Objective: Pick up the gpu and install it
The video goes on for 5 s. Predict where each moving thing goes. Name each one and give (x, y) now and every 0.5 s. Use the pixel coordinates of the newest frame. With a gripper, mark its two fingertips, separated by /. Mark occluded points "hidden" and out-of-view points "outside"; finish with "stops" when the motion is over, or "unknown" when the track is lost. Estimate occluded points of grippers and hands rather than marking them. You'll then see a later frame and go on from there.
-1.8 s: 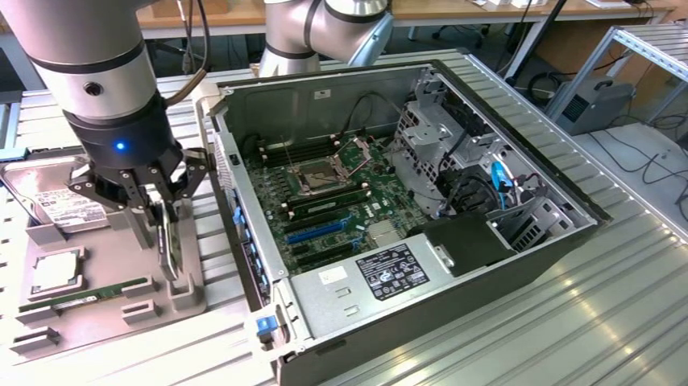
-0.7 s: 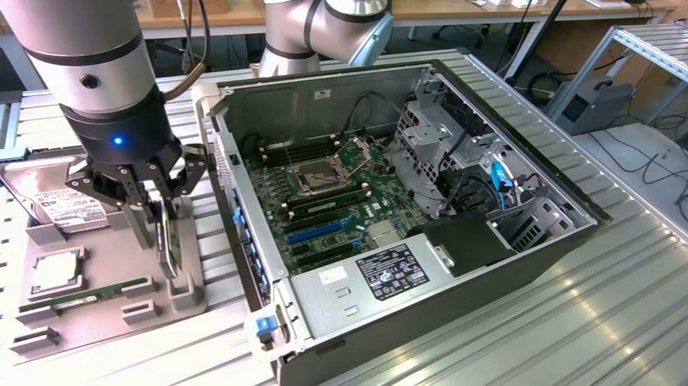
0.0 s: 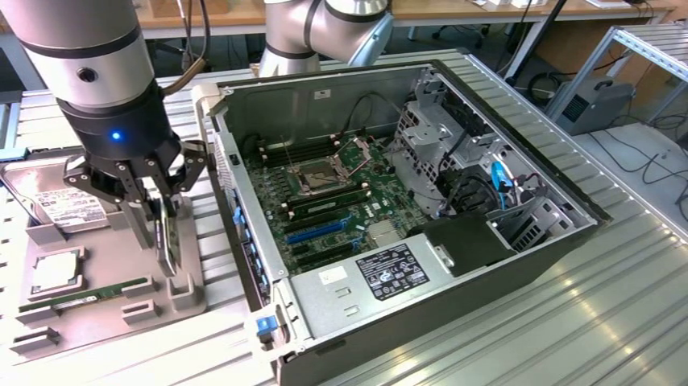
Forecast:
graphics card: (166, 235) (165, 233) (165, 232) (164, 230) (163, 229) (162, 227) (162, 226) (161, 224) stops
gripper: (171, 211)/(156, 214) (170, 209)/(155, 212) (169, 208)/(154, 211) (169, 206)/(153, 209) (168, 204)/(152, 207) (167, 202)/(152, 205) (166, 200)/(151, 202) (166, 198)/(150, 201) stops

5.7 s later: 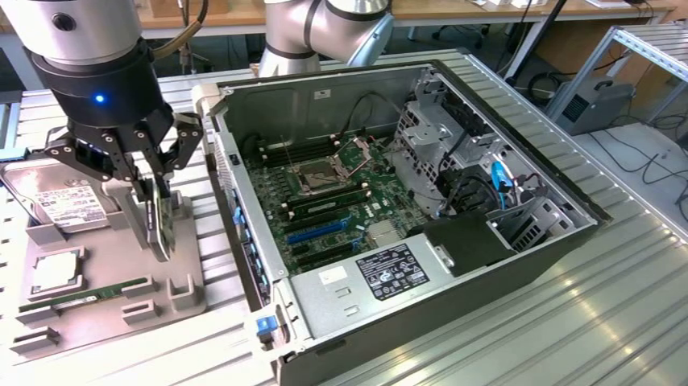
graphics card: (159, 219) (159, 218) (158, 217) (158, 216) (157, 215) (156, 213) (156, 212) (155, 211) (154, 209) stops
gripper: (164, 192)/(148, 195) (163, 191)/(147, 194) (163, 190)/(147, 192) (162, 188)/(146, 191) (162, 187)/(146, 190) (162, 186)/(145, 189) (161, 185)/(145, 188) (161, 183)/(144, 186) (160, 181)/(143, 184) stops

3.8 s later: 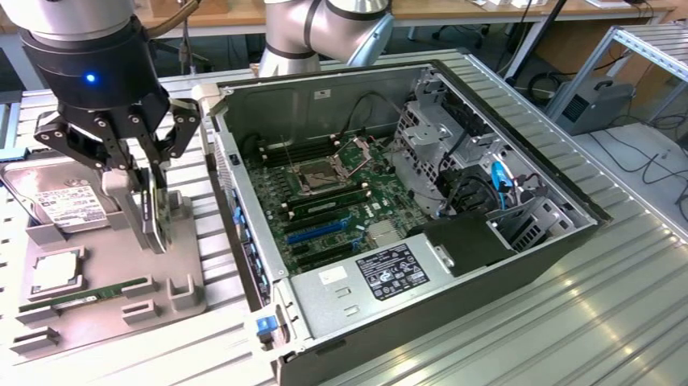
graphics card: (155, 210) (154, 208) (153, 206) (152, 204) (152, 202) (151, 200) (150, 198) (149, 195) stops
gripper: (160, 182)/(143, 185) (159, 180)/(142, 182) (158, 177)/(141, 180) (158, 175)/(140, 178) (157, 173)/(140, 176) (156, 171)/(139, 174) (155, 169)/(138, 172) (155, 167)/(137, 170) (154, 165)/(136, 168) stops

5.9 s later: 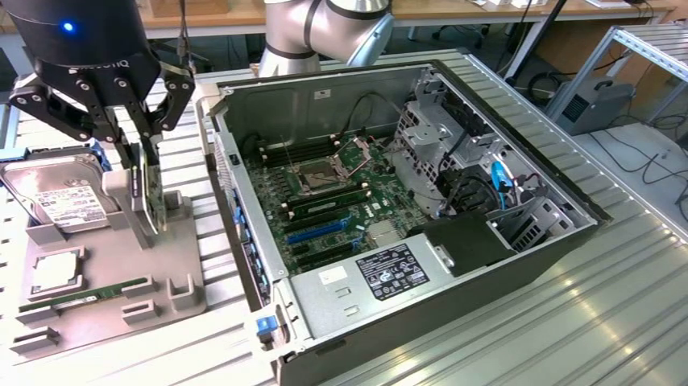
graphics card: (147, 188) (147, 186) (146, 184) (145, 182) (144, 181) (143, 179) (143, 177) (142, 175) (141, 173) stops
gripper: (152, 159)/(134, 162) (151, 157)/(133, 159) (150, 155)/(132, 158) (150, 153)/(131, 156) (149, 151)/(130, 154) (148, 149)/(130, 152) (148, 147)/(129, 150) (147, 145)/(128, 148) (146, 143)/(127, 146) stops

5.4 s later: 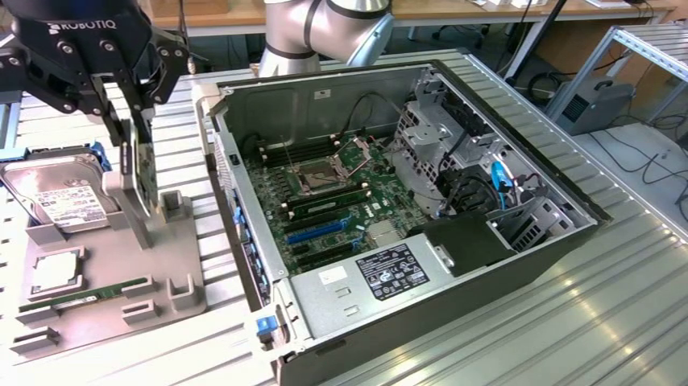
graphics card: (138, 166) (137, 164) (136, 161) (135, 159) (135, 157) (134, 155) (132, 152) (131, 150) (133, 149) stops
gripper: (144, 137)/(124, 139) (143, 134)/(123, 137) (142, 132)/(122, 134) (141, 130)/(122, 132) (141, 127)/(121, 130) (140, 124)/(119, 127) (139, 122)/(118, 124) stops

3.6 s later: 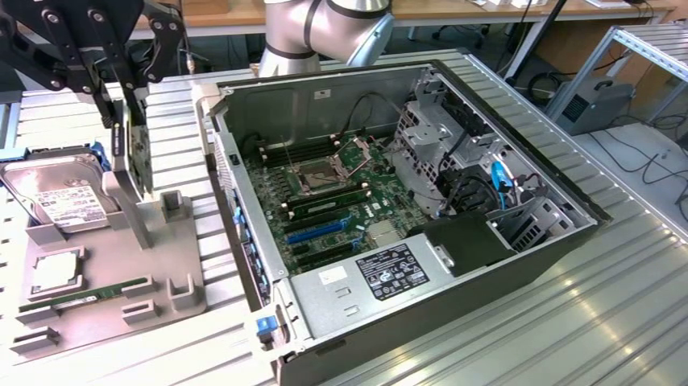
graphics card: (131, 149) (134, 149) (136, 148) (138, 148) (142, 148) (147, 147) (153, 147) (158, 147) (162, 146) (167, 145) (172, 144)
gripper: (138, 119)/(117, 121) (137, 118)/(117, 121) (139, 118)/(118, 121) (142, 118)/(121, 121) (147, 118)/(126, 121) (152, 118)/(132, 120) (157, 117)/(137, 120) (162, 117)/(142, 119) (166, 116)/(147, 118) (171, 115)/(152, 118) (176, 115)/(156, 117)

